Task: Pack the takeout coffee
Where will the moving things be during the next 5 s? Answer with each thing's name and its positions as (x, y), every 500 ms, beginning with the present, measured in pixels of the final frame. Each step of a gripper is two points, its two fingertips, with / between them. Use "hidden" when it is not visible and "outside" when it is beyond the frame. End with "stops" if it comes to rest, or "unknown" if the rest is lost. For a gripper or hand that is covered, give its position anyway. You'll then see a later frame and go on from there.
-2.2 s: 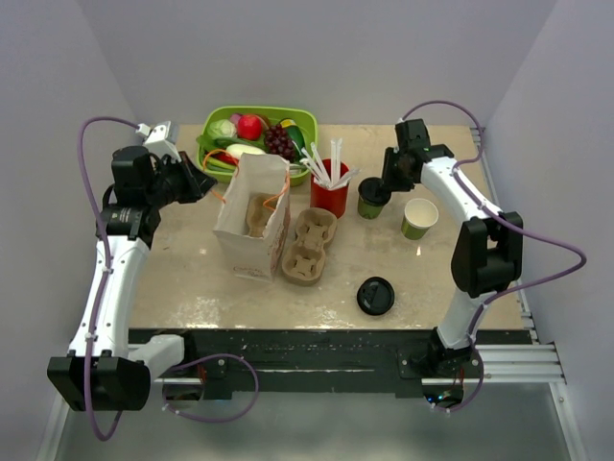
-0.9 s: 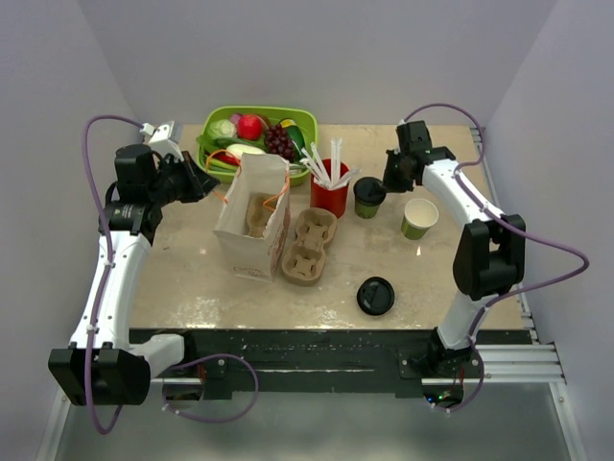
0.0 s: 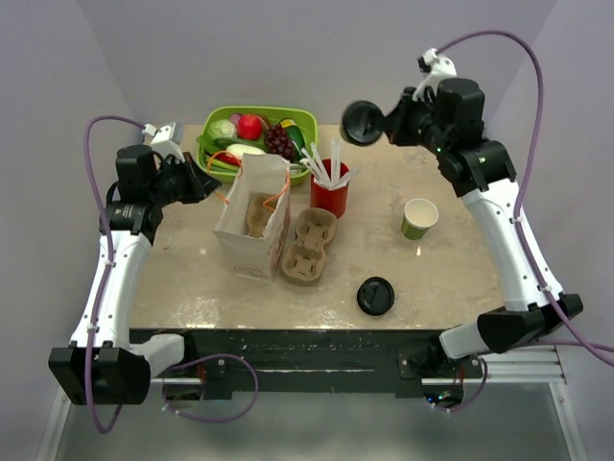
green coffee cup with black lid: (362, 124) (260, 154) (257, 182) (252, 212) (254, 227) (254, 233) (254, 236) (255, 238) (256, 239) (258, 237) (261, 235)
robot's right gripper: (382, 122)/(382, 122) (278, 141)/(278, 141) (277, 167)/(277, 167) (259, 198)/(259, 198) (262, 212)/(262, 212) (263, 219)/(263, 219) (266, 223)/(266, 223) (267, 227)/(267, 227) (268, 229)/(268, 229) (269, 227)/(274, 222) (263, 215)/(280, 199)

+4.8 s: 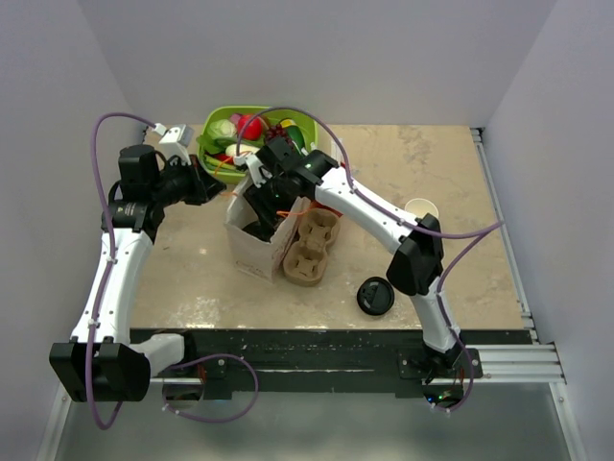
white wrapped straw: (337, 171) (337, 171) (337, 171) (336, 171) (335, 171) (335, 171) (333, 171) (331, 171) (329, 171) (325, 174) (322, 175)
robot's left gripper: (225, 185)/(225, 185) (224, 185)/(224, 185) (221, 185)/(222, 185) (204, 182)/(232, 183) stops
robot's right gripper: (264, 224)/(277, 212) (258, 183)/(280, 165) (331, 134)/(358, 129) (341, 143)/(355, 141) (337, 144)/(346, 143) (333, 143)/(340, 142) (332, 142)/(335, 141) (330, 145)/(335, 144) (326, 139)/(332, 139) (315, 149)/(320, 148) (311, 150)/(317, 149)

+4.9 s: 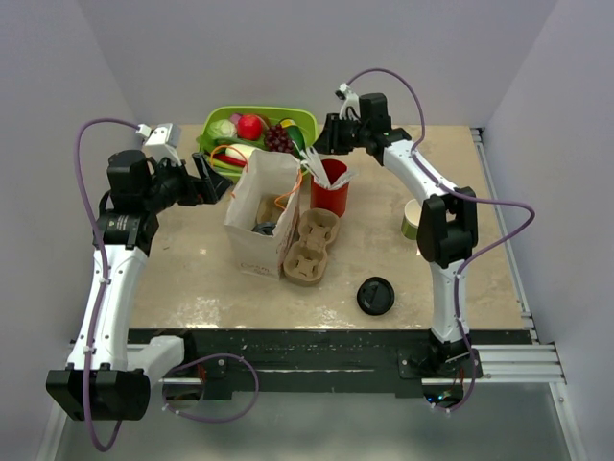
white wrapped straw: (322, 175) (322, 175) (322, 176) (322, 177) (322, 177) (324, 177) (325, 176) (326, 175) (328, 174) (336, 164) (344, 219)
robot's right gripper: (311, 150)/(317, 149) (312, 151)/(317, 151) (310, 156)/(312, 156) (317, 145)/(317, 145) (316, 136)/(323, 133) (310, 154)/(311, 153) (313, 141)/(316, 140) (313, 147)/(315, 146) (315, 145)/(315, 145) (337, 110)/(337, 110) (336, 39)/(336, 39)

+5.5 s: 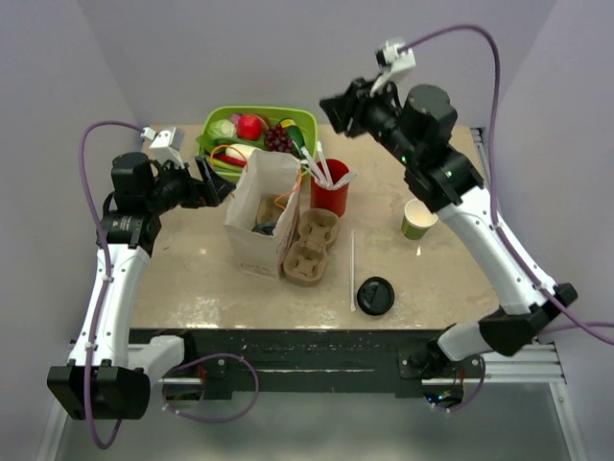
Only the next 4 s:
white wrapped straw: (352, 271) (354, 271) (354, 271) (354, 265) (350, 247) (305, 184) (265, 132) (275, 196) (283, 205)
robot's left gripper: (206, 183)/(233, 184) (205, 183)/(233, 184) (205, 185)/(233, 185) (205, 185)/(233, 185) (205, 185)/(233, 185) (204, 184)/(232, 185) (202, 183)/(230, 184) (193, 184)/(224, 181) (154, 170)/(187, 154)
robot's right gripper: (322, 101)/(334, 97) (351, 225)/(369, 224) (346, 253)/(360, 252) (352, 259)/(357, 259) (357, 234)/(357, 234) (351, 122)/(351, 122) (265, 125)/(265, 124) (261, 133)/(293, 112) (423, 125)/(458, 141)

